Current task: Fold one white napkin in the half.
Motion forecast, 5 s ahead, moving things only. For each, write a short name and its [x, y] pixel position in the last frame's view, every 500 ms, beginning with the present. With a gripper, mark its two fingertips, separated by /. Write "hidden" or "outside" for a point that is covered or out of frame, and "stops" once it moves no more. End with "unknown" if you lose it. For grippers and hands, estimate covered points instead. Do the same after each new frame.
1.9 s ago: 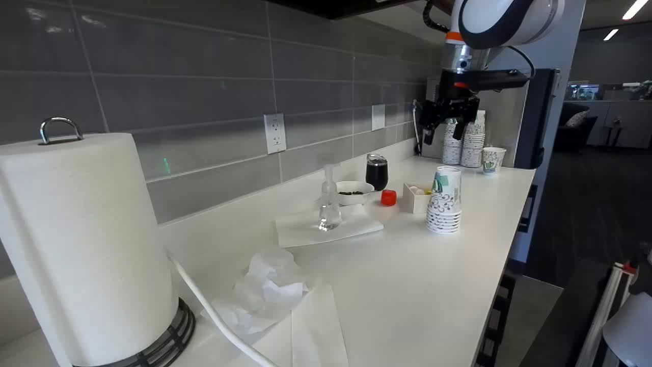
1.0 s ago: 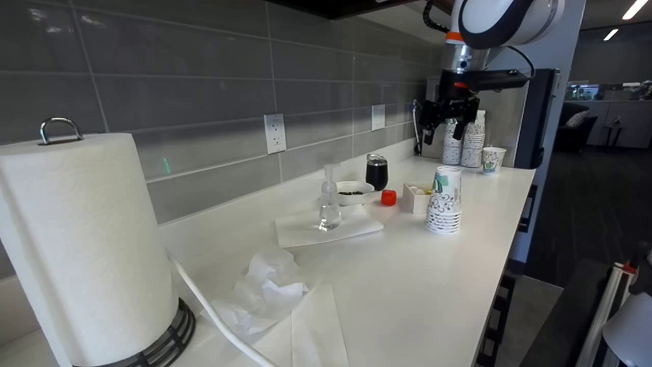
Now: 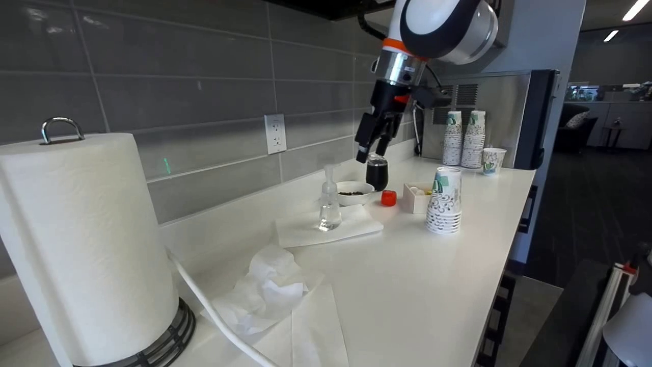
crumpled white napkin: [261, 296] [261, 296] [261, 296] [261, 296] [261, 296] [261, 296] [261, 296] [262, 297] [261, 297] [285, 282] [310, 267]
gripper: [379, 154]/[362, 161] [332, 184]/[318, 190] [332, 209]/[319, 214] [320, 229]/[310, 235] [308, 247]/[299, 252] [299, 256]/[292, 262] [295, 260]/[290, 265] [291, 269]/[290, 271] [291, 268]/[291, 268] [307, 254]/[307, 254] [335, 233]/[335, 233]

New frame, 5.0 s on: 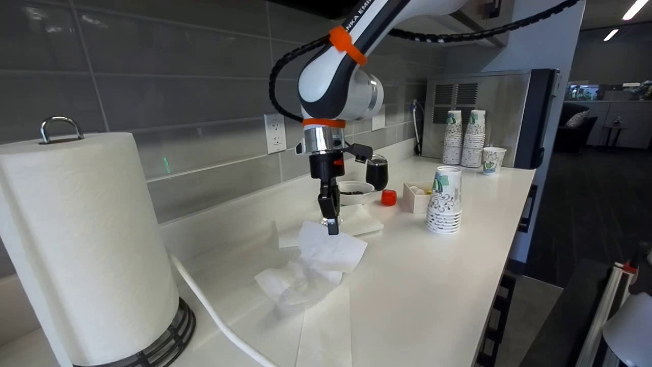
crumpled white napkin: [310, 267] [337, 254] [359, 247] [373, 246] [379, 247] [373, 250] [370, 253] [372, 261] [375, 271] stops
gripper: [335, 233]/[335, 233] [353, 220]/[352, 221] [371, 212]/[371, 212] [387, 206]/[387, 206] [380, 224]/[380, 224] [367, 232]/[367, 233] [358, 235]/[358, 235] [362, 241]/[362, 241] [369, 254]/[369, 254] [382, 282]/[382, 282] [380, 294]/[380, 294]

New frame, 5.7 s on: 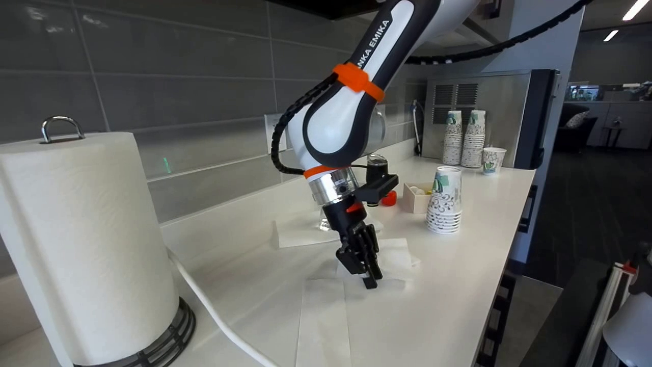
crumpled white napkin: [379, 266] [377, 262] [377, 261] [376, 260] [376, 260] [376, 260] [376, 260] [375, 261] [372, 261] stops
gripper: [377, 277]/[373, 285] [374, 269]/[361, 285] [353, 265]/[341, 275] [361, 252]/[347, 264] [390, 245]/[370, 263] [391, 234]/[369, 251] [394, 239]/[371, 256] [392, 246]/[368, 262] [387, 249]/[364, 265] [382, 230]/[359, 244] [385, 200]/[363, 213]

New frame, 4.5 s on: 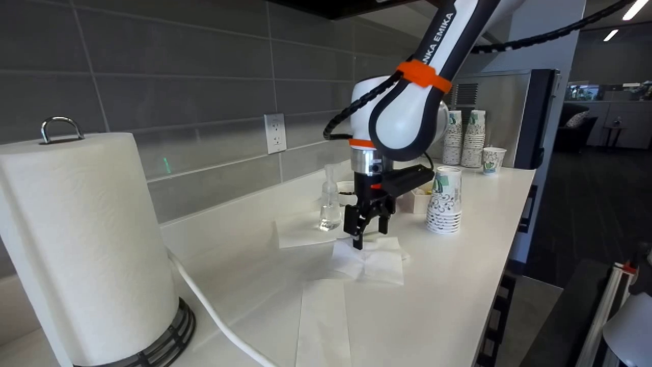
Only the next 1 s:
gripper: [381, 232]/[359, 247] [385, 201]/[363, 214] [383, 191]/[363, 204]

